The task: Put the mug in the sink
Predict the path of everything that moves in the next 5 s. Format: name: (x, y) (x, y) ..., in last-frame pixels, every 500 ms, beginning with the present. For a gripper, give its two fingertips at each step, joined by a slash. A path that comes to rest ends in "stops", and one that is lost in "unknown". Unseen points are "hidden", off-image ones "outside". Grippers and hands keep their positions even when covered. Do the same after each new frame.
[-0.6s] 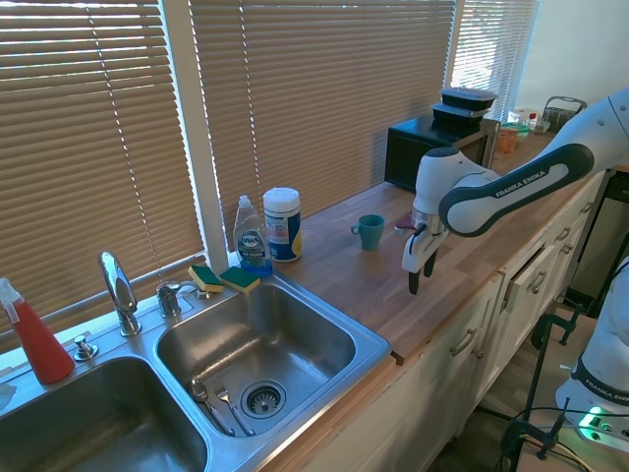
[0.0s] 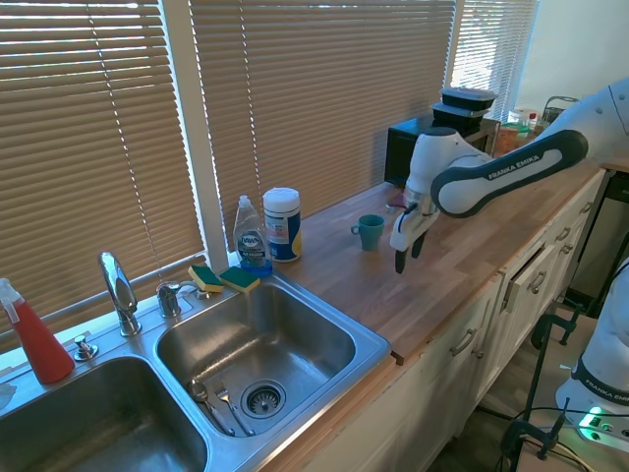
teal mug: (370, 232) (370, 232) (370, 232) (370, 232) (370, 232) (370, 232) (372, 234) (372, 236) (368, 234) (342, 232) (304, 276)
gripper: (414, 255)/(399, 269) (384, 225)/(364, 234) (377, 215)/(355, 220) (374, 224)/(352, 229) (377, 230)/(355, 236) (377, 233)/(356, 240) (371, 238)/(358, 242) (366, 240)/(361, 242) (361, 235)/(360, 235) (334, 232)/(334, 232) (288, 285)/(288, 285)

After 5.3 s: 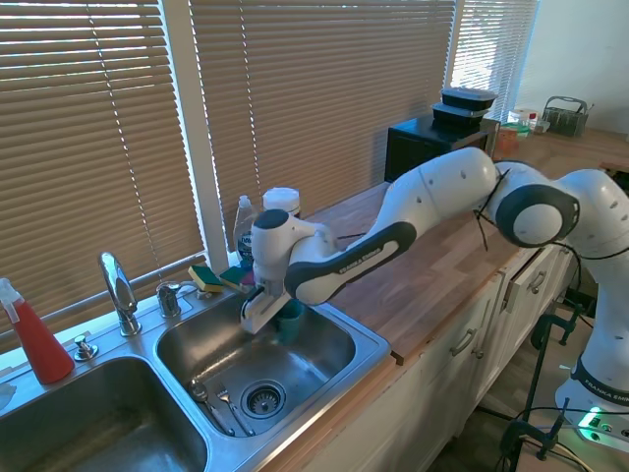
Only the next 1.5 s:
teal mug: (288, 321) (282, 356) (280, 359) (278, 360)
gripper: (278, 326)/(278, 327) (274, 364)/(274, 365) (271, 366)/(271, 366) (271, 358)/(265, 364)

